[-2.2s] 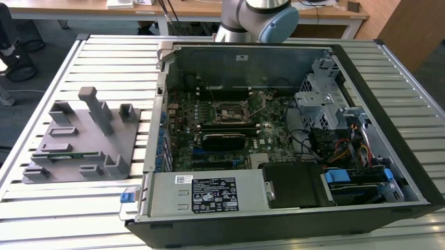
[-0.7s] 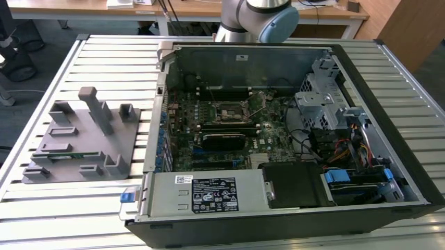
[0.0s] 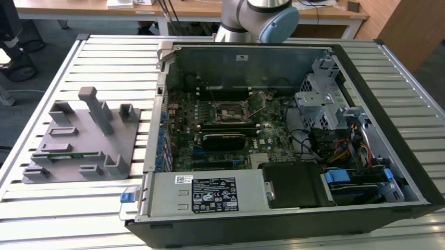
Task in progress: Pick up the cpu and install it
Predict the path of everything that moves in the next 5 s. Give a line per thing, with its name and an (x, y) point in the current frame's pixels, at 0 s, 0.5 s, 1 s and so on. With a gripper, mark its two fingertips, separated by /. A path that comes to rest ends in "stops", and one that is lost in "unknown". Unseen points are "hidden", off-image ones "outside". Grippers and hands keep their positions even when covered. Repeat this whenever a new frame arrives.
silver square CPU: (1, 59) (2, 59) (5, 60) (8, 60) (11, 61) (14, 61) (20, 62) (25, 62) (31, 63) (37, 63) (48, 64)
gripper: (23, 74)/outside (27, 75)/outside (29, 76)/(1, 76) (32, 76)/(4, 76) (35, 76)/(7, 76) (39, 76)/(12, 77) (45, 77)/(18, 77) (51, 77)/(23, 77) (56, 77)/(28, 77) (61, 78)/(34, 78) (70, 78)/(43, 78)

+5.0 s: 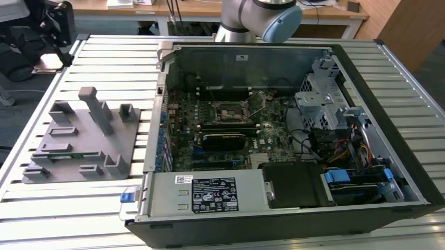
silver square CPU: (48, 64) (56, 64) (62, 64) (68, 65) (71, 65) (74, 66) (79, 66) (88, 68) (97, 69) (106, 70) (115, 72)
gripper: (70, 78)/(43, 78) (78, 78)/(52, 78) (84, 78)/(58, 78) (89, 78)/(62, 79) (91, 79)/(65, 79) (94, 79)/(68, 80) (99, 80)/(73, 80) (105, 81)/(80, 81) (113, 81)/(87, 82) (123, 82)/(98, 82) (133, 82)/(108, 83)

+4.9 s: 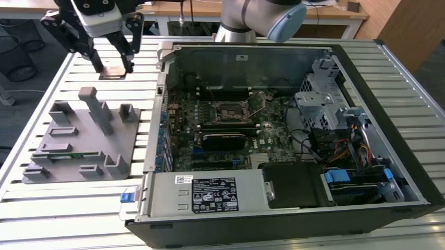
silver square CPU: (113, 72) (124, 72) (132, 72) (143, 72) (156, 72) (169, 72) (182, 71) (194, 70) (205, 70) (214, 70) (221, 69)
gripper: (131, 82)/(106, 83) (140, 82)/(115, 83) (149, 83)/(124, 83) (159, 83)/(135, 83) (172, 83)/(148, 83) (184, 83)/(160, 83) (195, 83)/(172, 83) (205, 81)/(182, 81) (215, 80)/(193, 80) (226, 80)/(203, 80) (234, 79)/(212, 79)

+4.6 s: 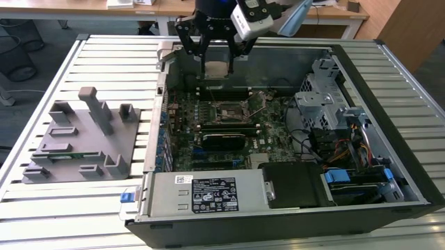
silver square CPU: (216, 69) (223, 69) (227, 69) (229, 69) stops
gripper: (227, 80)/(205, 80) (235, 79)/(213, 79) (239, 78)/(217, 78) (241, 78)/(220, 78) (242, 78)/(220, 78) (242, 79)/(220, 78) (242, 79)/(221, 78) (243, 80)/(221, 78) stops

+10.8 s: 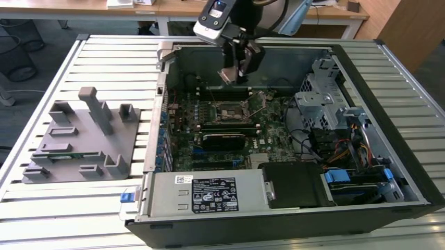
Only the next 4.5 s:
gripper: (239, 90)/(229, 77) (238, 91)/(230, 78) (237, 93)/(231, 79) (236, 94)/(231, 79) (236, 94)/(232, 80) (235, 94)/(231, 80) (234, 94)/(231, 80) (234, 96)/(231, 82) stops

